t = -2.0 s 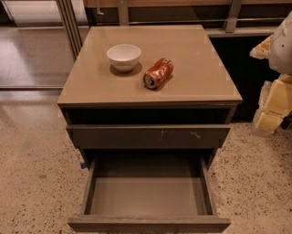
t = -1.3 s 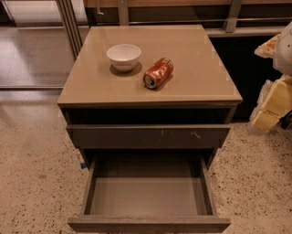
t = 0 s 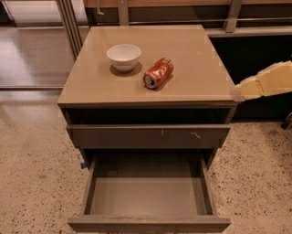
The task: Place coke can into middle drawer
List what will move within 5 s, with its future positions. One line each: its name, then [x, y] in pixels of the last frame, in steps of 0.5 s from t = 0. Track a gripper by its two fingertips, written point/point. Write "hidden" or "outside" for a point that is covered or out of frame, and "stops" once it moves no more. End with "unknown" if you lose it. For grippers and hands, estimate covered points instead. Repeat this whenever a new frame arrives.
robot gripper: [232, 94]/[290, 69] [212, 80]/[281, 69] [185, 68]/[251, 62] [169, 62]/[233, 58] [167, 57]/[230, 58] [164, 51]/[226, 57] [164, 48]/[224, 56] [155, 45]/[212, 59] [151, 43]/[207, 59] [144, 46]/[199, 61] [136, 48]/[190, 61]

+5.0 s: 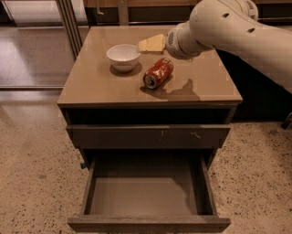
red coke can: [158, 73] [158, 73] [158, 73] [158, 73] [158, 73] [160, 73] [161, 74] [161, 74] [163, 73] [166, 75] [171, 85]
robot gripper: [136, 48]/[190, 61] [130, 52]/[184, 61] [130, 56]/[184, 64] [133, 60]/[186, 67] [136, 64]/[188, 70] [141, 66]/[181, 71] [147, 68]/[174, 72] [150, 68]/[172, 73] [152, 65]/[175, 70] [155, 65]/[177, 70] [158, 70]/[180, 75]

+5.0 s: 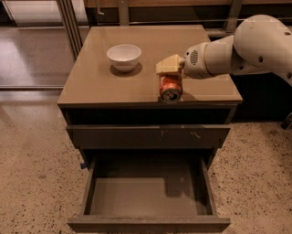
red coke can: [171, 85] [180, 96] [191, 101] [186, 114] [183, 132] [190, 142] [197, 153] [195, 154] [191, 157] [189, 161] [187, 164]
robot gripper: [158, 70]/[180, 75] [166, 80]/[186, 84] [177, 84]/[195, 89] [173, 96]/[190, 101] [170, 116]/[188, 120] [179, 125]/[194, 132] [188, 134]/[200, 145] [187, 136]/[199, 147] [184, 141]/[195, 153] [183, 146]/[193, 157] [182, 150]/[191, 161]

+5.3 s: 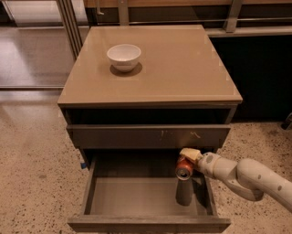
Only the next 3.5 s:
red coke can: [185, 166] [182, 167] [178, 167] [177, 167] [177, 167] [176, 167] [163, 173] [151, 179]
robot gripper: [181, 154]/[190, 164] [177, 155]/[187, 165] [172, 156]/[184, 166] [172, 157]/[183, 166] [172, 157]/[183, 166] [171, 155]/[184, 167] [171, 152]/[185, 171] [171, 149]/[187, 174]

